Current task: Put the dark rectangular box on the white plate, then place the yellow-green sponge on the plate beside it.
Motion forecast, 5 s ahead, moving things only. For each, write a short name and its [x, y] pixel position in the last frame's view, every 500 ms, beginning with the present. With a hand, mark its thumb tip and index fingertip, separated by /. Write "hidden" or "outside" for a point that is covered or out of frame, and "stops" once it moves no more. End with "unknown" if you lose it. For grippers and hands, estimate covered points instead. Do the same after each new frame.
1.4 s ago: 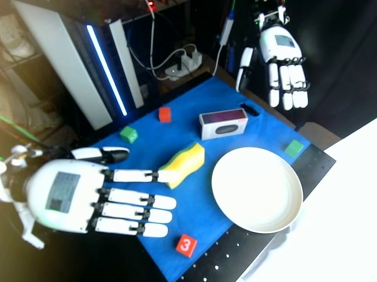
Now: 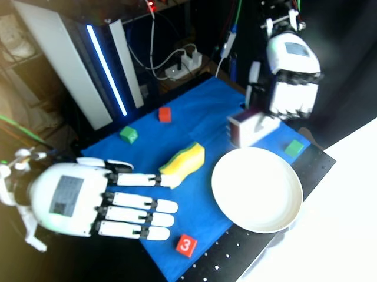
white box with dark purple side: [253, 127] [270, 162] [264, 178] [261, 180] [260, 179] stops
yellow-green sponge: [183, 165] [183, 165] [183, 165] [183, 165] [183, 165] [182, 164] [202, 154] [233, 161] [241, 169] stops
left robot hand: [133, 168]/[180, 180] [143, 167]/[191, 177] [154, 157]/[202, 166] [158, 151]/[205, 161] [160, 146]/[206, 158] [166, 158]/[193, 173] [192, 157]/[218, 170] [224, 163]/[249, 178] [229, 163]/[272, 183] [224, 144]/[285, 163] [185, 122]/[243, 137]
right robot hand: [249, 111]/[272, 120] [263, 146]/[286, 163] [261, 153]/[302, 188] [247, 130]/[290, 159] [230, 100]/[270, 117] [232, 101]/[271, 113] [234, 102]/[271, 113] [233, 102]/[270, 113] [232, 102]/[269, 113] [232, 101]/[269, 112] [225, 86]/[267, 89]

